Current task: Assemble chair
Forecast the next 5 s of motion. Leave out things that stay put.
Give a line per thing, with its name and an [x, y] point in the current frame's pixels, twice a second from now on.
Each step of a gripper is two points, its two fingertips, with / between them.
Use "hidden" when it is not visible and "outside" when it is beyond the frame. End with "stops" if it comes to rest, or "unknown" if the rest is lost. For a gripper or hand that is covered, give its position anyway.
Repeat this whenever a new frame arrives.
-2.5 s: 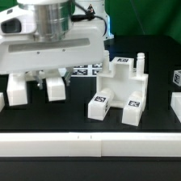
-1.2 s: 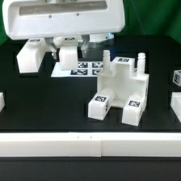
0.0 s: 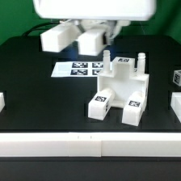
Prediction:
white chair back frame: [83, 33] [92, 35] [111, 38] [120, 39] [123, 40] [127, 43] [127, 43] [128, 44] [128, 43] [127, 43] [126, 43]
gripper: [90, 42]/[106, 43] [99, 44]/[114, 45] [117, 46]/[132, 48] [128, 47]/[144, 48] [129, 48]/[145, 49] [133, 50]/[149, 51] [134, 51]/[150, 52] [134, 51]/[150, 52] [134, 51]/[150, 52] [135, 51]/[151, 52] [131, 51]/[147, 52]

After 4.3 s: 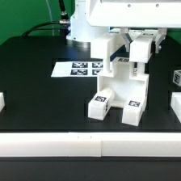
white chair back frame: [129, 43] [126, 43] [126, 43] [126, 43] [125, 47] [123, 52] [121, 59] [120, 64] [119, 64] stops
white chair seat with legs: [120, 90] [120, 90] [120, 90] [120, 90] [120, 90] [118, 89] [117, 89] [116, 89] stops
gripper: [135, 51]/[151, 51] [131, 51]/[147, 52] [132, 51]/[148, 52] [134, 51]/[150, 52] [131, 56]/[147, 56] [130, 58]/[146, 59] [127, 67]/[143, 69] [126, 75]/[141, 76] [125, 75]/[143, 76] [117, 74]/[151, 77] [115, 66]/[150, 69]

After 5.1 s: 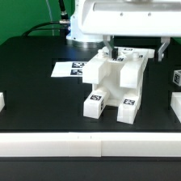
white chair back frame: [119, 65] [119, 65] [119, 65] [119, 65] [119, 65] [119, 65] [119, 65] [119, 63] [120, 60] stops
white chair seat with legs: [115, 89] [115, 89] [115, 89] [115, 89] [115, 89] [115, 89] [115, 89] [116, 85] [118, 78] stops
gripper: [117, 60]/[153, 62] [122, 47]/[158, 47] [148, 38]/[179, 38] [158, 36]/outside [178, 39]/outside [179, 41]/outside outside [178, 71]/outside [173, 73]/outside [165, 47]/outside [152, 38]/outside

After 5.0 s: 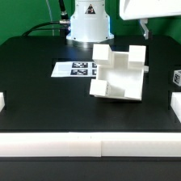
white chair back frame: [120, 60] [120, 60] [120, 60] [120, 60] [120, 61] [121, 64] [118, 65] stops
white chair seat with legs: [118, 78] [118, 78] [119, 78] [119, 79] [121, 81] [122, 87] [119, 89] stops
gripper: [152, 38]/outside [124, 40]/[155, 38] [121, 40]/[153, 38] [103, 44]/[136, 42] [100, 51]/[133, 49] [100, 61]/[134, 60] [101, 57]/[136, 55] [120, 39]/[154, 37] [134, 42]/[167, 40] [159, 42]/outside [162, 44]/outside

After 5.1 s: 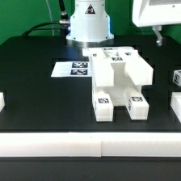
white cube nut with tags: [179, 78] [179, 78] [179, 78] [179, 78] [179, 77] [178, 69] [176, 43] [167, 32] [155, 31] [145, 34] [135, 36]
gripper: [165, 45]/outside [175, 57]/outside [171, 71]/outside [168, 79]/outside [175, 79]/outside [174, 70]/outside [168, 37]/[179, 35] [167, 38]/[179, 37] [152, 26]/[166, 25] [138, 36]/[152, 34] [128, 38]/[142, 36]

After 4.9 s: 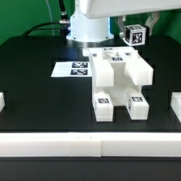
white chair back frame: [118, 65] [118, 65] [118, 65] [119, 64] [118, 65] [117, 66] [117, 66] [119, 66] [121, 66] [123, 66] [125, 67]
white chair seat with legs: [119, 89] [119, 89] [119, 89] [119, 88] [119, 89] [118, 90] [118, 90] [120, 90] [122, 91] [124, 91] [126, 91]
white cube nut with tags: [135, 35] [136, 41] [137, 43] [137, 45] [136, 47] [135, 48] [135, 48] [136, 49] [138, 49] [140, 49] [141, 49]
gripper: [129, 38]/[142, 36] [130, 43]/[144, 41] [131, 45]/[145, 43] [130, 47]/[144, 45] [129, 49]/[143, 48] [129, 50]/[142, 48] [129, 50]/[142, 48] [128, 49]/[144, 49] [129, 49]/[144, 50] [133, 48]/[145, 50] [137, 48]/[146, 51]

